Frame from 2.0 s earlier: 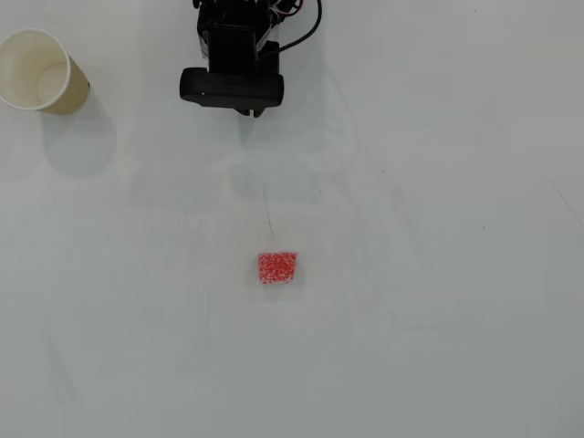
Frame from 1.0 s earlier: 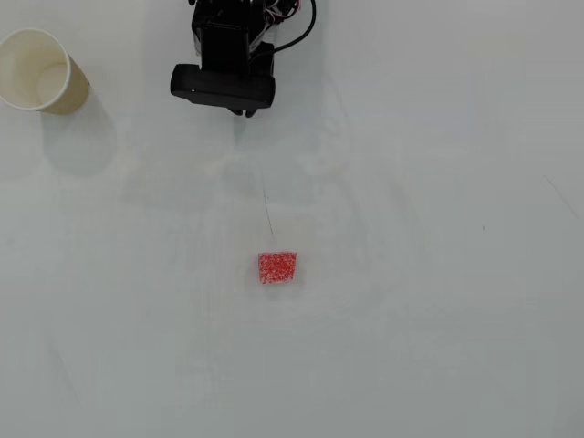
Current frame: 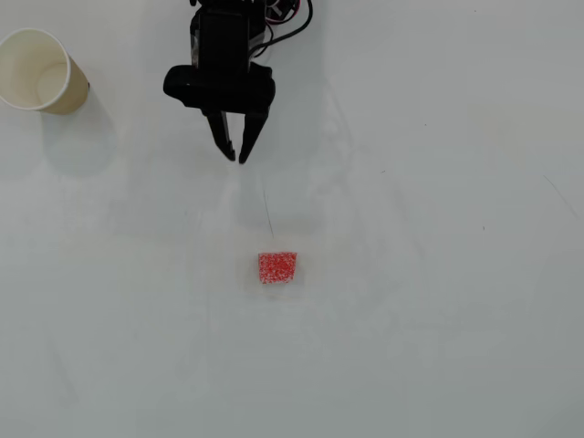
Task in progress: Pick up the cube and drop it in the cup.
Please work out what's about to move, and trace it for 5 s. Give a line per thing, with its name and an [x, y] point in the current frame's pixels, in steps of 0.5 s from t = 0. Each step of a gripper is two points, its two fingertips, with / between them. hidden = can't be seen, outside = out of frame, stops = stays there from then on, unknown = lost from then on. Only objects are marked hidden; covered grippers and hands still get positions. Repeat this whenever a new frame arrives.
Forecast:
gripper: [238, 162]/[238, 162] [233, 182]/[233, 182] [236, 182]/[236, 182] [238, 183]/[238, 183] [262, 183]/[262, 183] [270, 184]/[226, 187] [281, 182]/[233, 187] [285, 180]/[240, 186] [291, 201]/[241, 207] [298, 206]/[231, 217] [300, 221]/[234, 232]

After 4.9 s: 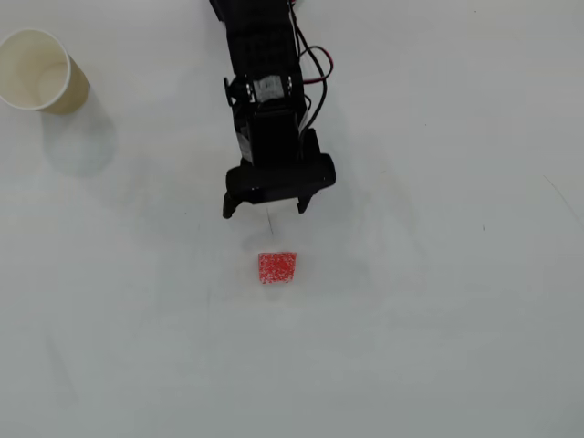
red speckled cube: [276, 267] [276, 267] [276, 267] [276, 267] [276, 268] [271, 269] [273, 269] [274, 269] [265, 253] [235, 229] [174, 194]
gripper: [300, 219]/[234, 229] [300, 237]/[236, 247] [304, 255]/[240, 265] [313, 272]/[248, 283] [296, 274]/[231, 282] [290, 277]/[239, 282] [290, 278]/[265, 280] [290, 278]/[266, 280] [289, 273]/[264, 275] [259, 242]/[232, 242] [189, 213]/[160, 206]

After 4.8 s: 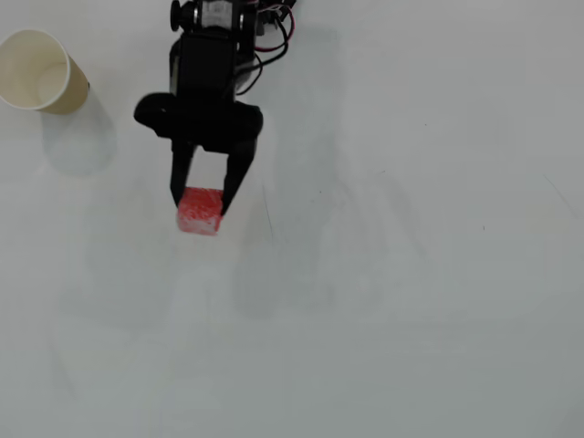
red speckled cube: [200, 211] [134, 170] [73, 116] [29, 61] [11, 28] [4, 23] [9, 30] [18, 35] [23, 37] [23, 42] [18, 47]
gripper: [217, 226]/[188, 222] [149, 190]/[121, 179] [78, 142]/[54, 122] [25, 83]/[8, 59] outside outside [0, 52]/outside [13, 54]/[2, 29] [22, 57]/[11, 32] [20, 65]/[9, 41] [17, 70]/[5, 45]

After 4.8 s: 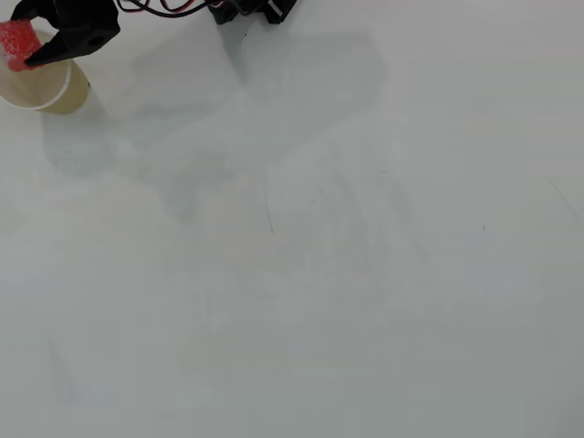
red speckled cube: [19, 46] [17, 50] [15, 54] [39, 71] [50, 76] stops
gripper: [16, 65]/[4, 40] [9, 75]/outside [9, 75]/outside [10, 71]/outside [10, 69]/outside [2, 76]/outside [50, 132]/[50, 132] [183, 170]/[183, 170] [233, 135]/[233, 135] [246, 118]/[246, 118] [245, 113]/[245, 113]

